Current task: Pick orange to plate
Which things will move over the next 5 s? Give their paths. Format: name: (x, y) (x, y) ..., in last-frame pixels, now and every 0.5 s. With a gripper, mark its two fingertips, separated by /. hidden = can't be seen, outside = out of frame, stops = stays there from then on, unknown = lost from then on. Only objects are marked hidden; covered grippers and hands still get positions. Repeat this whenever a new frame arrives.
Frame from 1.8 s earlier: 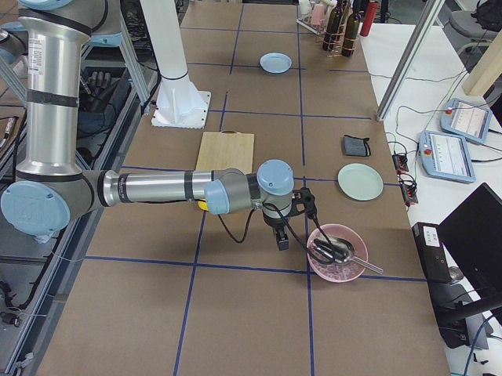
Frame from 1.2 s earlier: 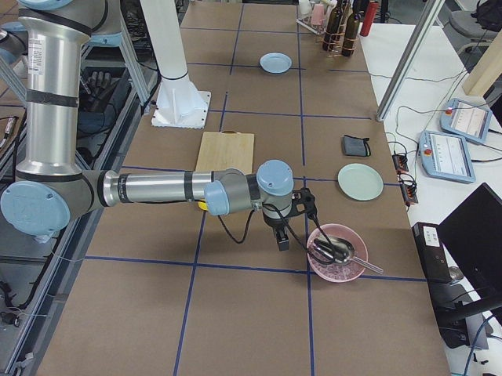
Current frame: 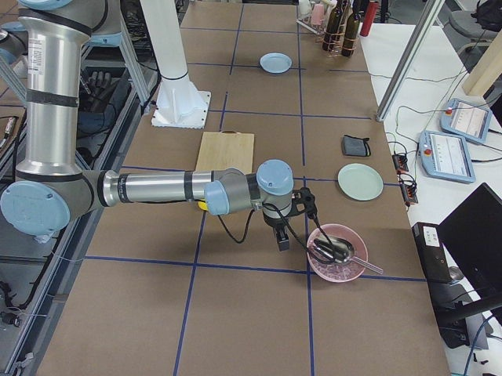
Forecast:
light blue plate: (275, 63) (275, 63) (275, 63) (275, 63) (275, 63) (276, 63) (280, 70) (283, 81) (283, 96) (283, 111) (283, 112)
robot's left gripper: outside (291, 13)/(286, 20) (282, 39)/(281, 43) (278, 47)/(277, 51) (275, 52)/(275, 56) (275, 56)/(275, 57) (278, 58)/(278, 58) (289, 72)/(289, 72) (286, 94)/(286, 94) (285, 100)/(285, 100) (289, 90)/(287, 96)

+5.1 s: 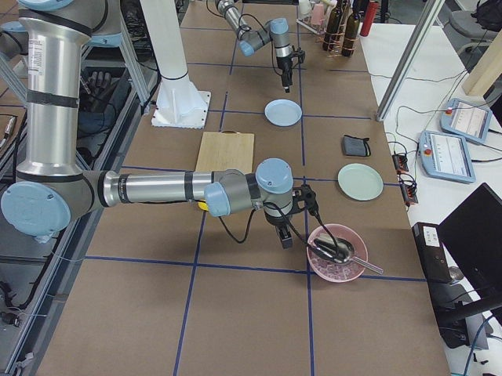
orange: hidden hidden (282, 180) (282, 180) (282, 180) (282, 180) (282, 180) (282, 180) (284, 162) (288, 132) (289, 112)
robot's left gripper: (291, 85)/(288, 91) (304, 36)/(298, 44) (307, 1)/(302, 9) outside outside stops
robot's right gripper: (277, 217)/(286, 242) (291, 194)/(304, 215) (298, 165)/(311, 184) (304, 143)/(314, 161) (295, 151)/(303, 167) (284, 162)/(291, 178) (281, 169)/(288, 184) (280, 175)/(286, 190) (282, 169)/(287, 181) (287, 127)/(290, 138) (290, 106)/(291, 116)

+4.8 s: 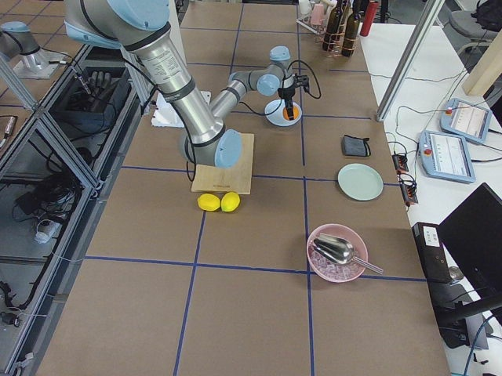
robot's right gripper: (290, 110)/(292, 120) (287, 106)/(287, 115) (285, 108)/(285, 116) (291, 98)/(293, 109) (314, 102)/(321, 114) (333, 146)/(350, 161) (311, 217)/(328, 238) (292, 251)/(303, 277) (283, 243)/(289, 270) (281, 243)/(286, 271) (280, 244)/(285, 272)

